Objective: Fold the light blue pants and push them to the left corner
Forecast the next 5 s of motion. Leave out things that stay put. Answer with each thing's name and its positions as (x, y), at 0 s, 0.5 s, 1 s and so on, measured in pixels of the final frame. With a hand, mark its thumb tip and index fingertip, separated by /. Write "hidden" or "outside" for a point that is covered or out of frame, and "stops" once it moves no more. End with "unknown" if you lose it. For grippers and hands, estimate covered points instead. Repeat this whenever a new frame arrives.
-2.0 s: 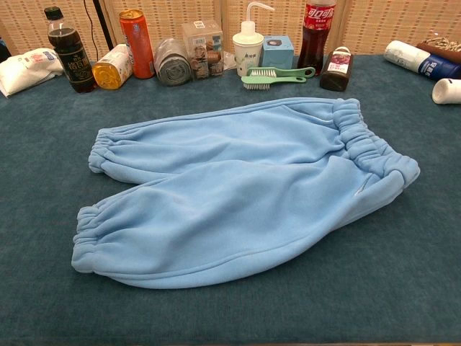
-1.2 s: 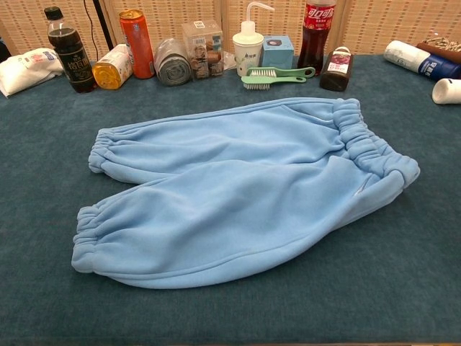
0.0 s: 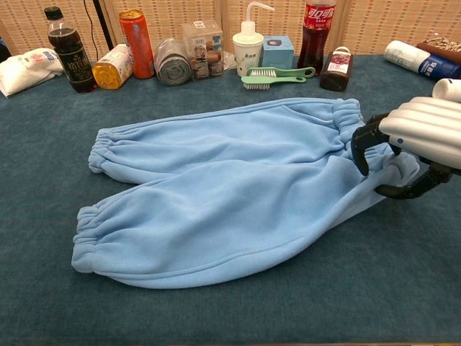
light blue pants: (236, 190) (236, 190) (236, 188) (236, 188) (236, 187) (236, 187) (237, 185) (238, 177) (239, 170) (238, 158) (236, 138)
left robot hand: outside outside (0, 241)/(19, 172) (37, 262)/(96, 190) (61, 281)/(129, 202) (90, 282)/(145, 224) (108, 252)/(99, 240) (109, 229)/(94, 226) (106, 207)/(86, 209) (97, 166)/(74, 172) (87, 107)/(63, 112)
right robot hand: (375, 190)/(365, 174) (373, 182)/(366, 171) (375, 180)/(369, 170) (376, 179)/(369, 170) (377, 178)/(369, 169) (377, 179)/(369, 170) (376, 177)/(369, 168) (377, 172)/(370, 163) (377, 167)/(372, 158) (373, 146)/(369, 135) (359, 102)/(359, 87)

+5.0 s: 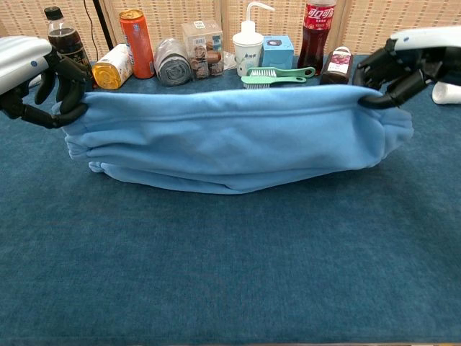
light blue pants: (236, 138) (241, 133) (243, 134) (243, 146) (243, 146) (243, 146) (243, 146) (243, 146) (242, 146) (231, 145) (213, 136)
left robot hand: (87, 107)/(63, 112) (96, 108)/(76, 111) (99, 109)/(83, 112) (83, 124)/(87, 93) (60, 131)/(92, 50) outside outside outside outside outside outside
right robot hand: (359, 102)/(359, 87) (354, 89)/(354, 78) (349, 91)/(349, 80) (369, 94)/(357, 34) (405, 102)/(373, 27) (419, 142)/(368, 71) (410, 161)/(360, 115) (402, 157)/(362, 119) (388, 139)/(363, 112) (351, 114)/(331, 87) (280, 81)/(268, 54)

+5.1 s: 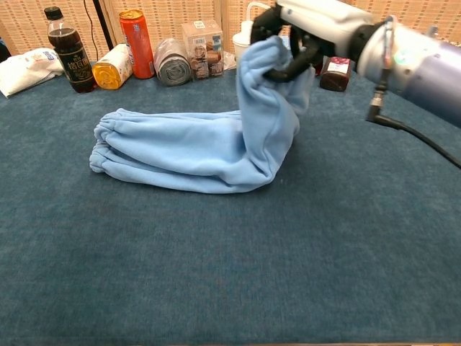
light blue pants: (210, 134) (184, 136) (173, 140) (175, 138) (175, 138) (175, 138) (173, 137) (167, 137) (161, 137) (162, 139) (169, 141)
left robot hand: outside outside outside outside outside (79, 146)/(147, 57) (123, 166)/(190, 99) (108, 172)/(167, 105) (90, 176)/(141, 106) (98, 179)/(143, 109) (111, 172)/(153, 107)
right robot hand: (264, 74)/(254, 47) (169, 100)/(156, 69) (124, 115)/(99, 65) (164, 58)/(158, 0) (370, 62)/(369, 0) outside outside outside outside outside outside

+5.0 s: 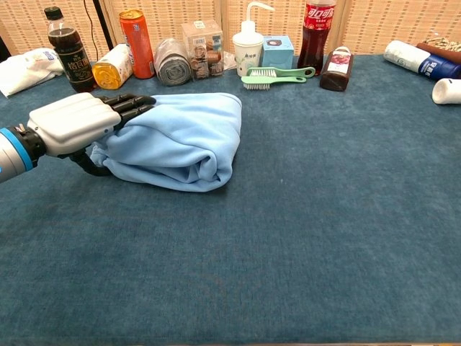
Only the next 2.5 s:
light blue pants: (169, 141) (164, 138) (134, 121) (32, 144) (7, 172) (6, 174)
left robot hand: (111, 172)/(153, 107) (110, 153)/(144, 105) (79, 125)/(113, 77) outside outside outside

